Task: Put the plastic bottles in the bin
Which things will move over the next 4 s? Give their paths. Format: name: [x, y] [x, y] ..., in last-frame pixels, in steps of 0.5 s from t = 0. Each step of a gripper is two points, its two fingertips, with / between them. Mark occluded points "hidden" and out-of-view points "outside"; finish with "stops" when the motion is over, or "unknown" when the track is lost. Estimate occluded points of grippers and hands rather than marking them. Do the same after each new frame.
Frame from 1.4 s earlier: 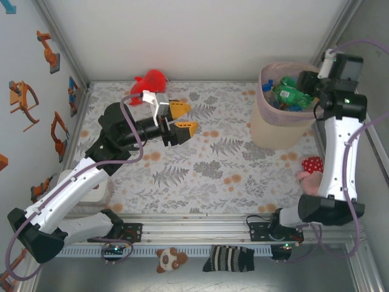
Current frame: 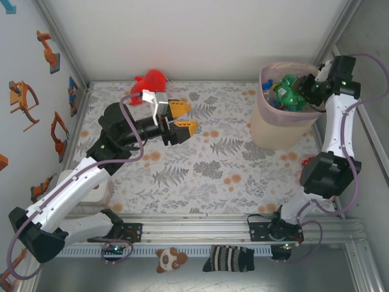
robot's left gripper: [190, 108]/[196, 125] [180, 105]/[191, 117] [173, 103]/[185, 113] [160, 106]/[174, 112] [127, 127]/[149, 128] [110, 144]/[133, 144] [111, 138]/[132, 139] [114, 136]/[134, 137] [112, 135]/[132, 136]
robot's right gripper: [293, 87]/[299, 92] [305, 83]/[314, 88] [292, 93]/[296, 95] [298, 100]/[303, 102] [279, 136]/[294, 141] [264, 142]/[285, 145] [264, 136]/[284, 138] stops

